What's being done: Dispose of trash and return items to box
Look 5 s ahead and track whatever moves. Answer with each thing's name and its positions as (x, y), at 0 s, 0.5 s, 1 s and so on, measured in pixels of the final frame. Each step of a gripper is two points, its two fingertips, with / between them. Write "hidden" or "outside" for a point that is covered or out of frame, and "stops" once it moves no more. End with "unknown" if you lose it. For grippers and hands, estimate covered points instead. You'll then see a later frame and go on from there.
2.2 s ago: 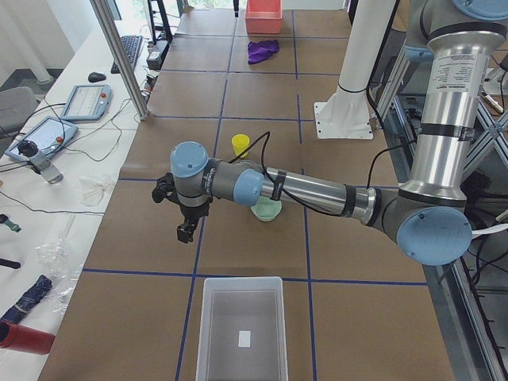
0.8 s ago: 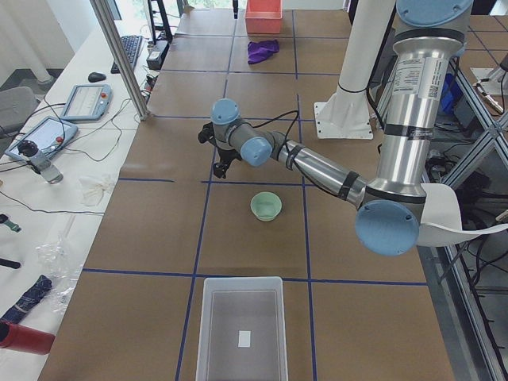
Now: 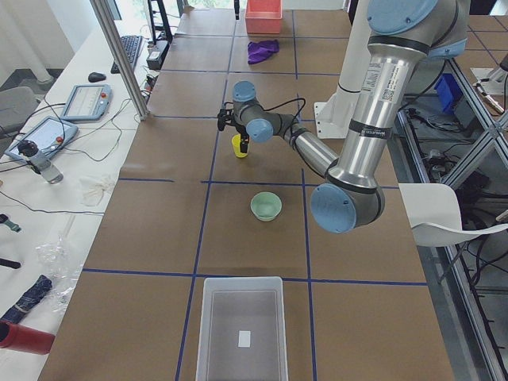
yellow cup: (240, 145) (240, 145) (241, 145) (242, 141) (243, 138) (235, 143) (226, 149) (218, 169) (212, 236) (221, 274) (240, 292)
robot's left gripper: (245, 153)/(247, 136) (239, 155)/(241, 139) (243, 158)/(245, 143) (247, 157)/(249, 148) (247, 147)/(247, 146) (243, 134)/(243, 133) (221, 133)/(222, 132) (212, 175)/(213, 174) (200, 245)/(201, 244) (219, 301)/(220, 299) (240, 309)/(240, 307)
robot's right gripper: (238, 21)/(238, 15) (238, 22)/(238, 16) (238, 22)/(238, 16) (239, 22)/(238, 16) (239, 22)/(239, 16) (239, 24)/(239, 18) (241, 25)/(240, 19) (242, 26)/(240, 21) (245, 29)/(243, 24) stops

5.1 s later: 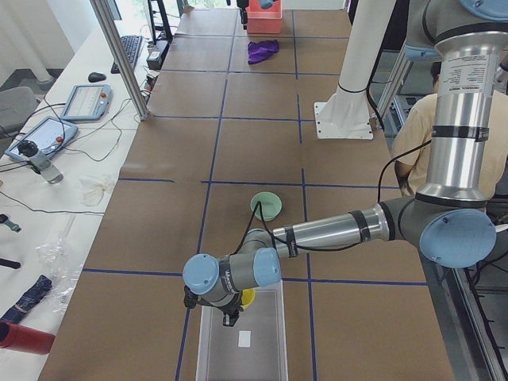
purple cloth: (262, 51) (262, 51) (262, 51) (262, 51) (262, 51) (262, 51) (262, 51) (263, 51) (262, 39) (260, 20) (259, 1)
robot's left gripper: (241, 309)/(241, 308) (246, 314)/(246, 312) (245, 318)/(247, 309) (225, 298)/(234, 270) (215, 251)/(224, 224) (215, 229)/(226, 206) (213, 221)/(226, 199) (214, 220)/(226, 198) (219, 222)/(229, 200) (222, 223)/(231, 201) (233, 212)/(238, 190)
robot's right gripper: (246, 31)/(244, 26) (246, 31)/(244, 26) (246, 32)/(244, 27) (247, 37)/(245, 32) (251, 47)/(249, 42) (265, 52)/(265, 46) (267, 56)/(267, 49) (267, 55)/(267, 53) (261, 34)/(262, 34) (257, 3)/(257, 3) outside

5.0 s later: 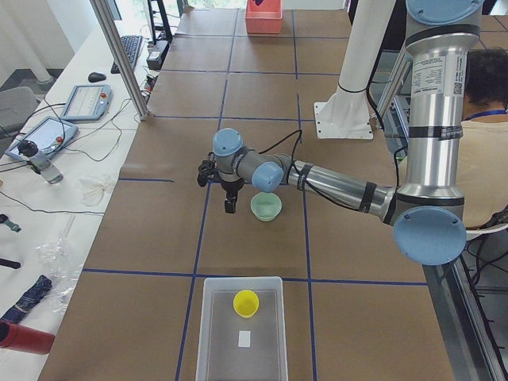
light green bowl: (266, 206) (266, 206) (266, 206) (266, 206) (265, 205) (263, 200) (249, 215) (224, 274) (204, 327) (216, 341) (228, 355)
purple cloth: (259, 1) (262, 9) (264, 16) stops
robot's left gripper: (233, 211)/(238, 190) (244, 204)/(245, 184) (260, 201)/(258, 183) (269, 201)/(267, 184) (266, 204)/(265, 189) (263, 196)/(263, 195) (248, 194)/(248, 193) (223, 245)/(223, 244) (212, 319)/(213, 318) (224, 344)/(224, 343) (236, 342)/(236, 340)

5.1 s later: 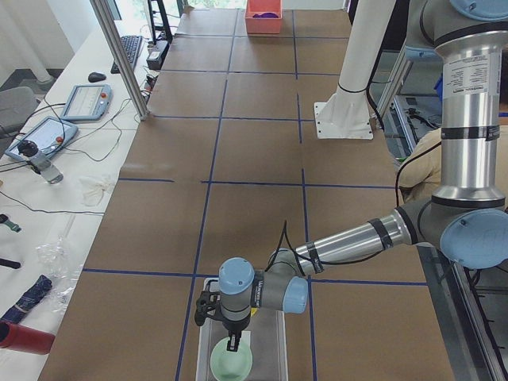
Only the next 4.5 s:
robot's left gripper: (235, 344)/(237, 337) (225, 319)/(230, 293) (221, 244)/(223, 218) (222, 230)/(230, 205) (225, 250)/(234, 224) (225, 252)/(235, 226) (224, 249)/(235, 223) (223, 244)/(234, 218) (220, 244)/(232, 218) (207, 249)/(221, 224)
robot's right gripper: outside outside (254, 2)/outside (254, 6)/(252, 0) (255, 6)/(253, 1) (258, 8)/(256, 3) stops

